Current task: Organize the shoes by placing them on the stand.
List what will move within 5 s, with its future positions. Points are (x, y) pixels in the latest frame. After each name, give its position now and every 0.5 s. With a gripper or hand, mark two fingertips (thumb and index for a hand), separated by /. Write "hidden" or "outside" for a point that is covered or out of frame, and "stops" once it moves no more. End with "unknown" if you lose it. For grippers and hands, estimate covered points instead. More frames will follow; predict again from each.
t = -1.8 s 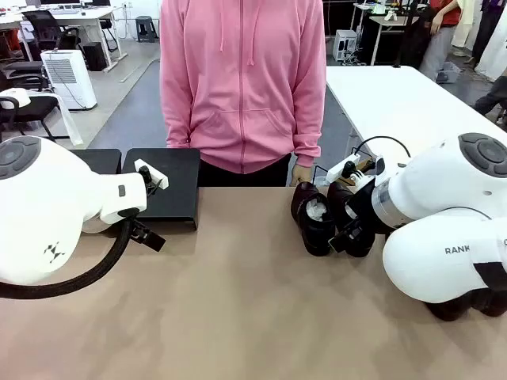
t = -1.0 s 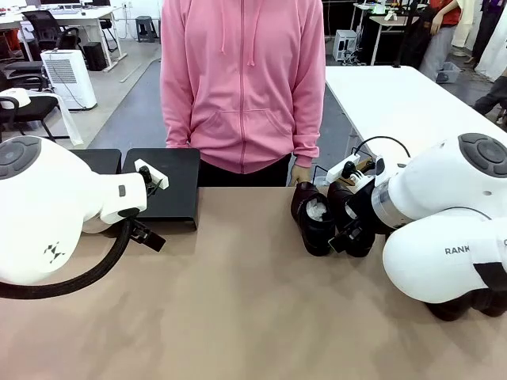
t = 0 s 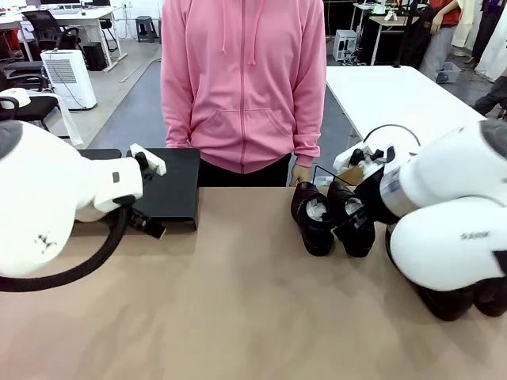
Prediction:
black leather dress shoe: (313, 218) (313, 218) (313, 218) (313, 218) (313, 218) (291, 178) (270, 138) (253, 100) (252, 87) (253, 87) (256, 85)
hand on the left: outside outside outside outside outside outside outside outside (208, 92)/(213, 95) (236, 66)/(242, 58) (245, 63)/(256, 54)
hand on the right: (291, 185)/(300, 188) (291, 185)/(300, 188) (291, 185)/(300, 188) (299, 175)/(306, 177) (296, 200)/(331, 207) (280, 160)/(304, 178) (265, 121)/(277, 148) (258, 89)/(252, 120) (264, 83)/(249, 107) (268, 83)/(257, 104) (270, 81)/(259, 102)
robot's left gripper: (161, 231)/(132, 213) (129, 195)/(102, 183) (90, 190)/(63, 183) stops
robot's right gripper: (363, 211)/(335, 231) (409, 175)/(385, 189) (453, 171)/(433, 178) (452, 171)/(431, 179) (453, 171)/(432, 179) (453, 175)/(432, 183) (456, 188)/(436, 195) (479, 202)/(458, 210) (483, 208)/(462, 216) (486, 208)/(463, 217) (505, 213)/(476, 219)

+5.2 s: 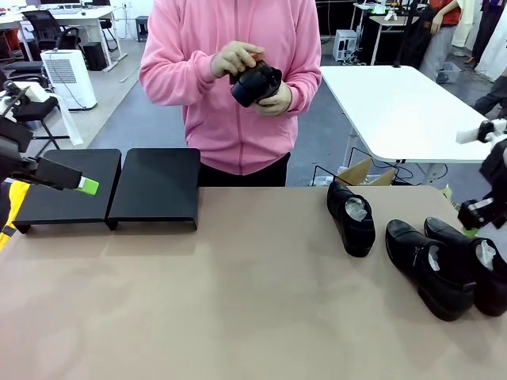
black leather shoe with buckle strap: (429, 269) (429, 269) (429, 269) (429, 269) (429, 269) (429, 270) (435, 221) (441, 189) (434, 199) (336, 253) (268, 291)
black leather dress shoe: (257, 85) (260, 85) (264, 78) (266, 80) (264, 78) (264, 89) (263, 108) (263, 112) (261, 116) (258, 122) (256, 123)
hand on the left: (250, 60)/(264, 51) (240, 62)/(247, 53) (237, 63)/(243, 55) (242, 59)/(250, 50) (246, 53)/(257, 43) (242, 66)/(252, 61) (239, 84)/(251, 85) (250, 87)/(262, 91) (257, 92)/(271, 97) (256, 91)/(268, 92) (259, 92)/(271, 95)
hand on the right: (271, 81)/(259, 102) (273, 81)/(261, 102) (276, 78)/(261, 97) (279, 80)/(265, 98) (280, 82)/(269, 96) (278, 86)/(273, 112) (279, 89)/(278, 105) (279, 88)/(279, 107) (275, 89)/(276, 110) (277, 91)/(282, 116) (275, 92)/(280, 117)
robot's right gripper: (495, 226)/(467, 233) (474, 255)/(448, 258) (469, 267)/(445, 268) (463, 276)/(440, 277) (456, 281)/(451, 282) (455, 281)/(453, 281) (465, 227)/(462, 227) (470, 207)/(468, 207) (460, 216)/(457, 216) (372, 267)/(369, 267) (283, 317)/(280, 317)

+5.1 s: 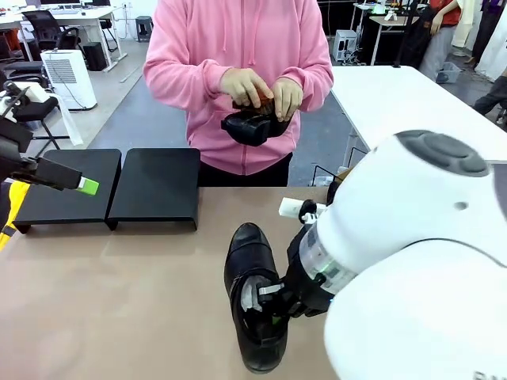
black leather shoe with buckle strap: (256, 298) (253, 312) (253, 323) stops
black leather dress shoe: (256, 123) (257, 123) (260, 101) (272, 95) (284, 89) (288, 84) (286, 79) (287, 77) (294, 76) (292, 78) (287, 78)
hand on the left: (260, 92)/(273, 97) (252, 101)/(263, 109) (236, 82)/(234, 98) (250, 72)/(246, 88) (264, 62)/(259, 78) (270, 53)/(264, 69) (271, 44)/(264, 60) (268, 42)/(261, 60) (272, 50)/(266, 64) (276, 43)/(269, 58) (272, 34)/(265, 49)
hand on the right: (274, 92)/(279, 116) (272, 93)/(275, 116) (275, 85)/(279, 105) (287, 84)/(279, 108) (300, 83)/(278, 110) (304, 86)/(275, 108) (302, 92)/(269, 103) (301, 92)/(260, 96) (301, 88)/(266, 91) (297, 89)/(261, 95) (295, 86)/(264, 103)
robot's left gripper: (93, 190)/(65, 184) (93, 190)/(65, 184) (94, 190)/(65, 184) (94, 190)/(65, 184) (94, 190)/(65, 184) (117, 182)/(86, 171) (200, 232)/(158, 219) (201, 234)/(158, 221) (274, 316)/(221, 309) (310, 323)/(258, 315) (318, 338)/(266, 332)
robot's right gripper: (279, 320)/(276, 320) (273, 334)/(270, 334) (280, 337)/(259, 334) (295, 320)/(252, 313) (298, 327)/(251, 320) (318, 307)/(271, 300) (420, 265)/(368, 251) (439, 265)/(385, 251) (493, 263)/(437, 243) stops

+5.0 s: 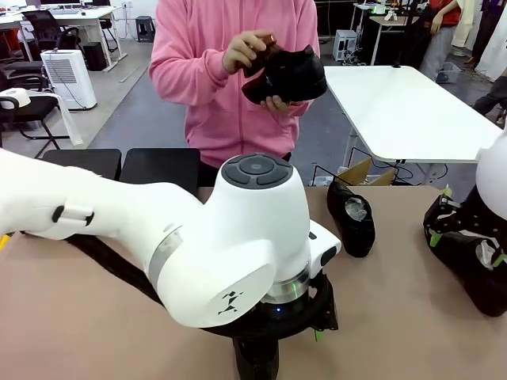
black leather shoe with buckle strap: (253, 323) (253, 323) (253, 323) (254, 323) (241, 313) (172, 260) (102, 208) (87, 181) (107, 172) (119, 165) (120, 168)
black leather dress shoe: (287, 78) (294, 84) (288, 88) (296, 90) (317, 89) (309, 86) (302, 83) (299, 91) (299, 104) (299, 115) (301, 146)
hand on the left: (272, 34)/(265, 49) (280, 62)/(271, 73) (287, 53)/(279, 63) (279, 63)/(271, 77) (265, 76)/(258, 92) (269, 71)/(263, 87) (272, 65)/(267, 82) (257, 72)/(254, 88) (231, 86)/(230, 101) (217, 96)/(217, 110) (222, 101)/(221, 116)
hand on the right: (295, 86)/(264, 103) (304, 82)/(317, 100) (301, 80)/(317, 95) (308, 81)/(326, 102) (319, 87)/(334, 112) (312, 87)/(310, 106) (304, 87)/(286, 100) (300, 87)/(277, 103) (298, 88)/(278, 111) (298, 91)/(280, 119) (295, 123)/(306, 142)
robot's left gripper: (318, 338)/(266, 332) (309, 330)/(259, 328) (303, 332)/(263, 331) (289, 337)/(274, 336) (278, 336)/(276, 336) (248, 320)/(246, 320) (110, 225)/(107, 224) (111, 169)/(109, 169) (140, 171)/(139, 171) (129, 170)/(128, 170) (136, 177)/(134, 177)

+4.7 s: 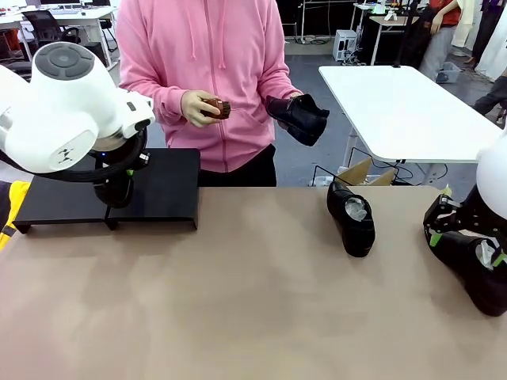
black leather shoe with buckle strap: (118, 165) (121, 171) (127, 184) stops
black leather dress shoe: (299, 118) (302, 165) (308, 218) stops
black leather dress shoe: (352, 218) (352, 218) (352, 218) (352, 218) (352, 218) (352, 218) (352, 218) (352, 216) (342, 194) (286, 115) (260, 98)
hand on the left: (219, 98)/(219, 112) (224, 103)/(223, 119) (221, 105)/(218, 121) (219, 107)/(216, 123) (216, 109)/(214, 126) (214, 114)/(214, 131) (219, 113)/(220, 130) (221, 113)/(219, 131) (226, 110)/(222, 128) (234, 100)/(233, 116) (205, 104)/(205, 122)
hand on the right: (299, 94)/(280, 123) (292, 142)/(322, 154) (301, 196)/(327, 210) (303, 182)/(320, 192) (304, 169)/(312, 173) (287, 179)/(294, 181) (305, 176)/(322, 185) (333, 182)/(369, 196) (330, 178)/(360, 190) (306, 113)/(284, 135) (281, 101)/(260, 119)
robot's left gripper: (131, 171)/(129, 171) (135, 178)/(133, 178) (140, 175)/(125, 172) (142, 164)/(115, 159) (143, 169)/(116, 164) (143, 167)/(116, 163) (143, 167)/(116, 162) (147, 169)/(120, 165) (144, 175)/(113, 175) (150, 196)/(118, 196) (181, 230)/(150, 231)
robot's right gripper: (492, 263)/(435, 242) (492, 263)/(435, 242) (492, 263)/(435, 242) (492, 263)/(435, 242) (492, 263)/(435, 242) (492, 263)/(435, 242) outside/(464, 236) outside/(492, 248) outside/(490, 248) outside/(491, 248) outside/(488, 253)

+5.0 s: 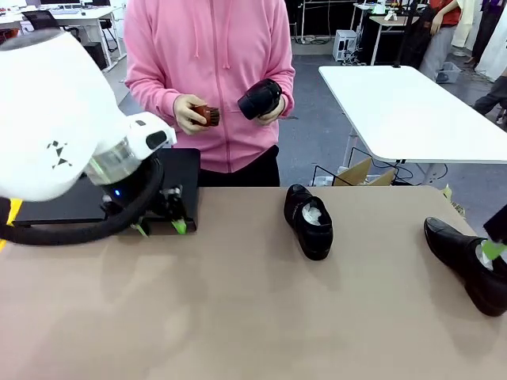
black leather dress shoe: (260, 98) (254, 95) (255, 92) (259, 91) (264, 90) (267, 90) (270, 90) (273, 91) (272, 91) (269, 90) (265, 90)
hand on the left: (205, 104)/(205, 122) (202, 102)/(203, 120) (231, 65)/(230, 82) (241, 62)/(238, 79) (251, 59)/(247, 76) (259, 58)/(253, 74) (262, 60)/(256, 77) (266, 61)/(258, 79) (265, 58)/(259, 75) (262, 58)/(255, 75) (258, 64)/(250, 81)
hand on the right: (281, 101)/(260, 119) (276, 95)/(256, 115) (280, 86)/(260, 111) (284, 87)/(263, 110) (289, 87)/(267, 110) (292, 88)/(270, 110) (294, 89)/(271, 111) (296, 90)/(273, 112) (295, 91)/(273, 112) (292, 90)/(275, 107) (287, 88)/(278, 101)
robot's left gripper: (181, 230)/(150, 231) (183, 237)/(153, 245) (190, 243)/(159, 250) stops
robot's right gripper: outside/(488, 253) (488, 275)/(456, 290) (487, 274)/(454, 289) (484, 267)/(446, 278) (500, 258)/(459, 267) (498, 259)/(457, 268) (492, 251)/(450, 256) (489, 258)/(448, 262) (483, 267)/(443, 271) (479, 269)/(450, 273) (472, 266)/(463, 268)

